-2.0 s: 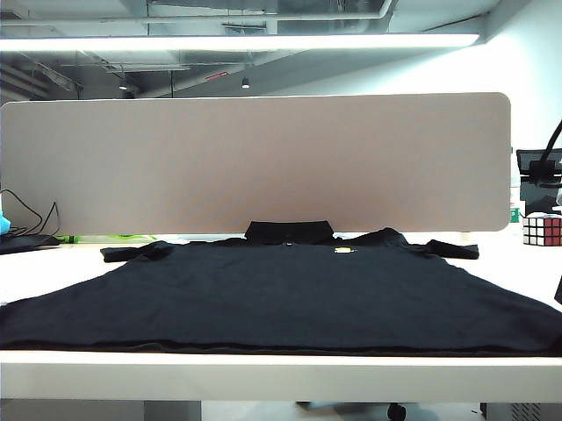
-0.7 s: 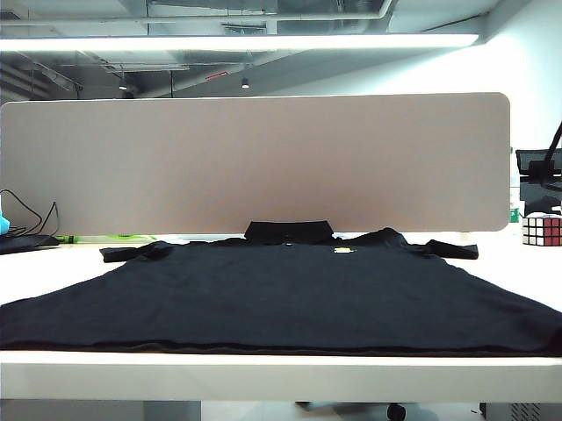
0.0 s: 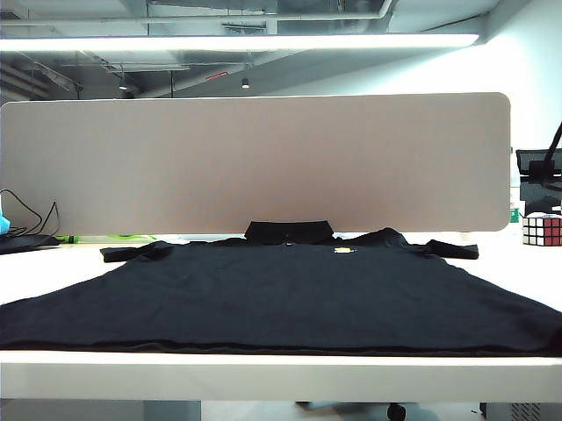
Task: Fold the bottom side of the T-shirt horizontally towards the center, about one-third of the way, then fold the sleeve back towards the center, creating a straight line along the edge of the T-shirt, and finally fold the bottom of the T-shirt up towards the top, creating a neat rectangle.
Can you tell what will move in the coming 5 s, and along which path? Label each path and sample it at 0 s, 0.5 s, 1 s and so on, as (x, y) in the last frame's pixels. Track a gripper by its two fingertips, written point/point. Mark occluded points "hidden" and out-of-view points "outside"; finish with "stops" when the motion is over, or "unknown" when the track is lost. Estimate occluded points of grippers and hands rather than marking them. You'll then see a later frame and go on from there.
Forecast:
black polo T-shirt: (286, 296) (286, 296) (286, 295) (287, 270) (295, 241) (284, 222) (291, 259) (296, 273) stops
robot's left gripper: outside outside outside outside outside (29, 71)/(32, 68) (109, 199)/(112, 197) (94, 200)/(115, 187) (86, 229)/(107, 218) (91, 254)/(111, 244) (100, 259)/(118, 248)
robot's right gripper: outside outside outside outside outside (523, 118)/(525, 120) (459, 182)/(461, 183) (455, 179)/(492, 192) (496, 215)/(531, 228) (487, 228)/(519, 241) (480, 247)/(506, 259)

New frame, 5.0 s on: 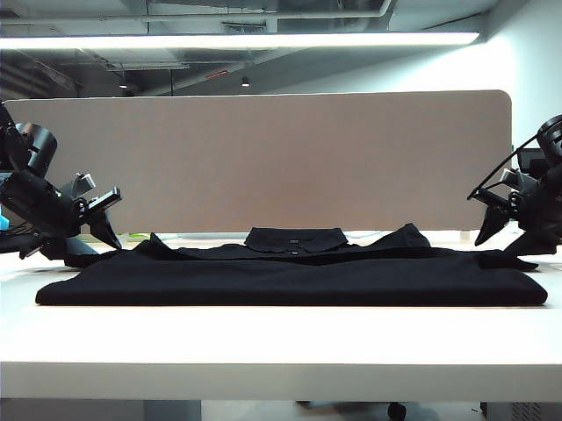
robot's left gripper: (102, 259)/(120, 248) (117, 255)/(119, 254) (136, 204)/(138, 204) (240, 205)/(242, 204) (188, 196)/(215, 176) (31, 238)/(75, 203) (3, 286)/(52, 250) (11, 286)/(60, 255) (45, 310)/(91, 278) (65, 308)/(110, 277) (68, 307)/(105, 281)
robot's right gripper: (478, 247)/(503, 259) (481, 258)/(483, 259) (478, 186)/(479, 187) (351, 177)/(353, 178) (334, 151)/(367, 174) (421, 107)/(464, 146) (531, 238)/outside (529, 279)/outside (515, 276)/outside (505, 268)/(545, 297) (502, 279)/(525, 296)

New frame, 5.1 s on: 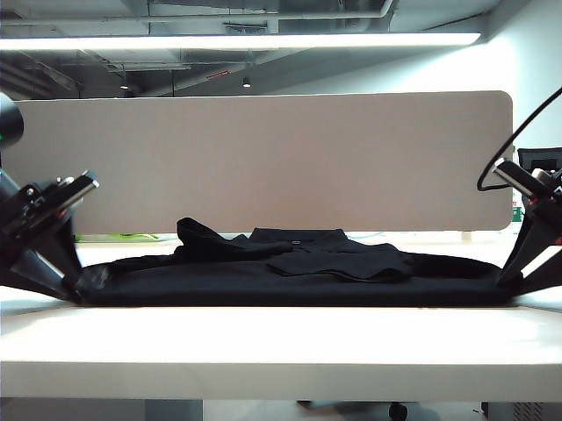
black polo T-shirt: (293, 274) (289, 275) (284, 198) (281, 213) (278, 229) (283, 273) stops
robot's left gripper: (77, 307)/(93, 295) (66, 290)/(70, 287) outside (51, 108)/(54, 105) (123, 163)/(125, 162) (115, 174)/(147, 158) (108, 104)/(112, 102) (50, 30)/(52, 28) outside outside outside
robot's right gripper: (500, 283)/(516, 294) (513, 264)/(515, 265) outside (521, 99)/(523, 101) (441, 156)/(442, 157) (421, 158)/(455, 186) (463, 94)/(465, 96) (513, 6)/(514, 7) outside outside outside

